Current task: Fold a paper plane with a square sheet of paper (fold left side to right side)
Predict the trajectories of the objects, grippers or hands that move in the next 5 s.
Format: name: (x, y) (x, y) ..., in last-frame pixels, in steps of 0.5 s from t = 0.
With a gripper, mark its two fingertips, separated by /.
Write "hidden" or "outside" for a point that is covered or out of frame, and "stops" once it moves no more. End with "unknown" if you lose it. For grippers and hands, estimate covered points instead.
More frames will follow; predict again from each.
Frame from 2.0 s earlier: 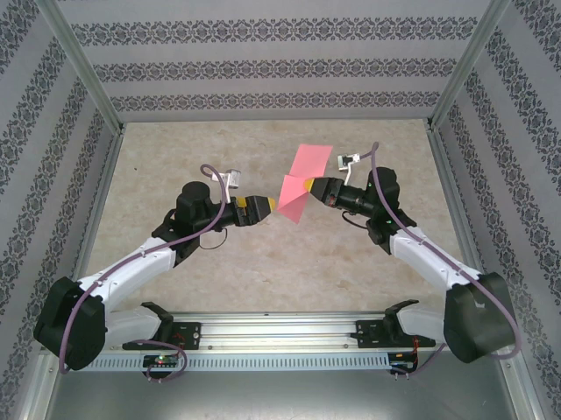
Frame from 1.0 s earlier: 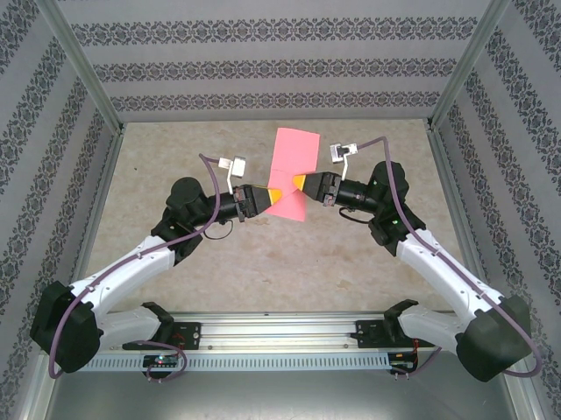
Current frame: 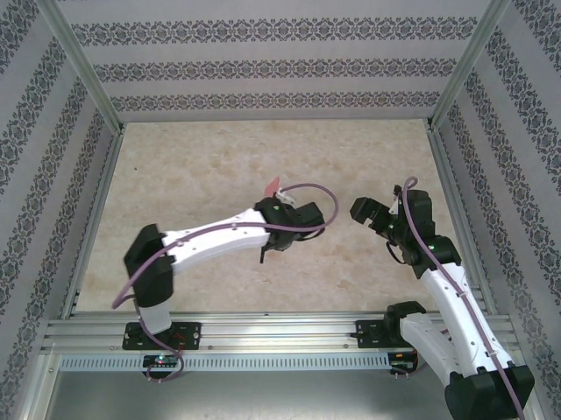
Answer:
pink sheet of paper: (273, 208) (274, 228) (275, 241) (275, 241) (275, 241) (276, 240) (276, 240) (277, 239) (281, 239) stops
robot's left gripper: (261, 226)/(262, 227) (271, 248)/(280, 254) (272, 235)/(295, 241) (236, 236)/(257, 229) (245, 236)/(265, 227) (250, 241)/(267, 233) (255, 240)/(268, 233) (265, 237)/(272, 233) (272, 236)/(272, 236) stops
robot's right gripper: (356, 206)/(381, 220) (360, 212)/(386, 227) (337, 219)/(359, 232) (281, 225)/(300, 231) (272, 218)/(291, 222) (274, 219)/(293, 223) (274, 219)/(292, 223) (274, 219)/(292, 223) (276, 218)/(297, 220) (282, 254)/(300, 245) (272, 276)/(288, 256)

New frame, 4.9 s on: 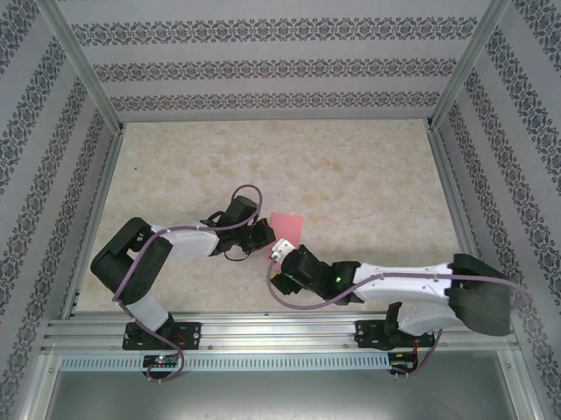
robot's left gripper: (274, 239)/(274, 239) (275, 238)/(275, 238) (275, 238)/(275, 238) (259, 232)/(269, 227) (286, 212)/(292, 210) (290, 222)/(296, 220) stops
robot's right gripper: (275, 275)/(292, 256) (263, 272)/(274, 254) (273, 260)/(273, 260) (276, 263)/(276, 263) (277, 263)/(277, 263) (278, 262)/(278, 262) (286, 255)/(286, 255) (295, 254)/(295, 254) stops

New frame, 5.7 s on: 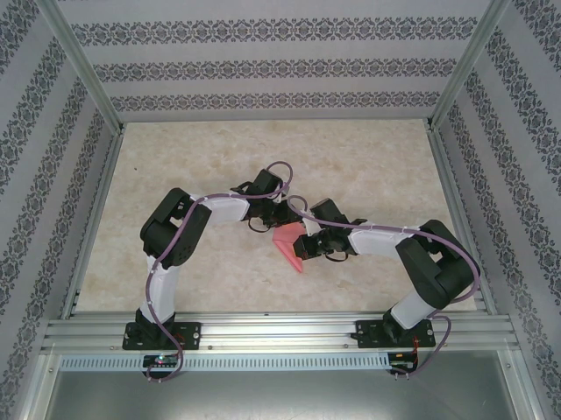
robot's left gripper: (292, 222)/(296, 221) (292, 222)/(296, 221) (292, 222)/(299, 220) (274, 212)/(284, 208) (270, 232)/(275, 230) (281, 240)/(286, 238) (282, 245)/(286, 243) (279, 247)/(282, 245) stops
robot's right gripper: (294, 251)/(295, 251) (295, 253)/(295, 253) (293, 253)/(293, 253) (292, 253)/(292, 253) (291, 253)/(291, 253) (291, 253)/(291, 253) (291, 253)/(291, 253) (290, 253)/(291, 253) (295, 247)/(303, 245) (282, 262)/(288, 262) (282, 264)/(288, 265)

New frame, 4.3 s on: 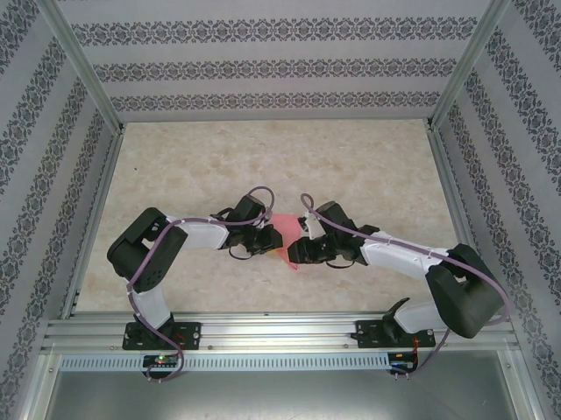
robot's left gripper: (278, 248)/(282, 246) (278, 248)/(282, 246) (278, 248)/(282, 246) (278, 248)/(281, 246) (279, 248)/(282, 247) (279, 248)/(282, 247) (279, 248)/(282, 247) (282, 246)/(285, 245) (283, 260)/(285, 259) stops
robot's right gripper: (287, 258)/(293, 258) (283, 265)/(289, 266) (282, 266)/(289, 267) (281, 271)/(288, 271) (289, 279)/(295, 280) (281, 265)/(288, 266) (290, 270)/(293, 270) stops

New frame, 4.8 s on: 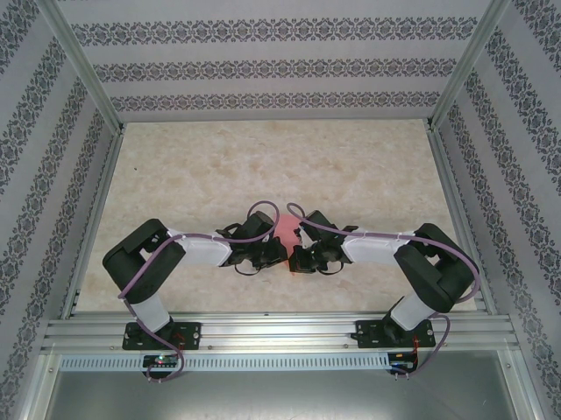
robot's left gripper: (284, 259)/(286, 258) (282, 254)/(284, 253) (277, 244)/(279, 243) (269, 232)/(272, 231) (251, 214)/(259, 210) (246, 235)/(258, 229) (258, 244)/(271, 237) (266, 242)/(279, 237) (272, 242)/(281, 238) (278, 240)/(280, 240) (281, 239)/(281, 239)
robot's right gripper: (291, 271)/(291, 271) (289, 270)/(290, 270) (289, 270)/(289, 270) (288, 270)/(288, 270) (293, 264)/(299, 263) (284, 244)/(291, 244) (291, 248)/(298, 248) (293, 250)/(299, 250) (294, 250)/(300, 249) (296, 240)/(305, 239) (291, 262)/(302, 257)

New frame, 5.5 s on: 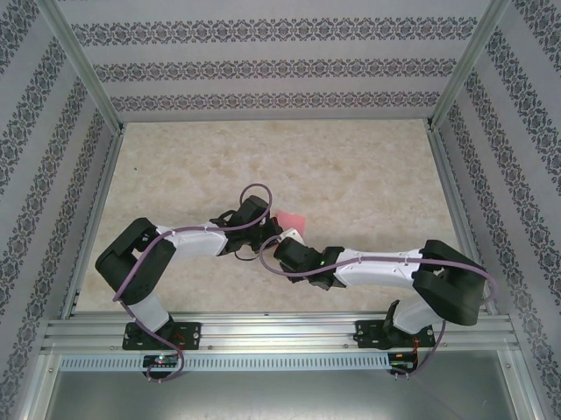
pink sheet of paper: (288, 235) (289, 223) (290, 207) (286, 191) (280, 177) (284, 200) (286, 210) stops
robot's left gripper: (283, 238)/(283, 238) (283, 231)/(284, 231) (282, 210)/(283, 210) (279, 191)/(279, 190) (279, 179)/(279, 179) (278, 212)/(278, 212) (284, 210)/(285, 210) (285, 210)/(286, 210) stops
robot's right gripper: (287, 265)/(298, 259) (287, 266)/(302, 256) (301, 241)/(322, 232) (317, 229)/(339, 221) (318, 231)/(340, 224) (302, 239)/(319, 231) (290, 244)/(304, 235) (288, 240)/(299, 233) (293, 237)/(299, 233) (290, 238)/(300, 231) (292, 233)/(301, 227)

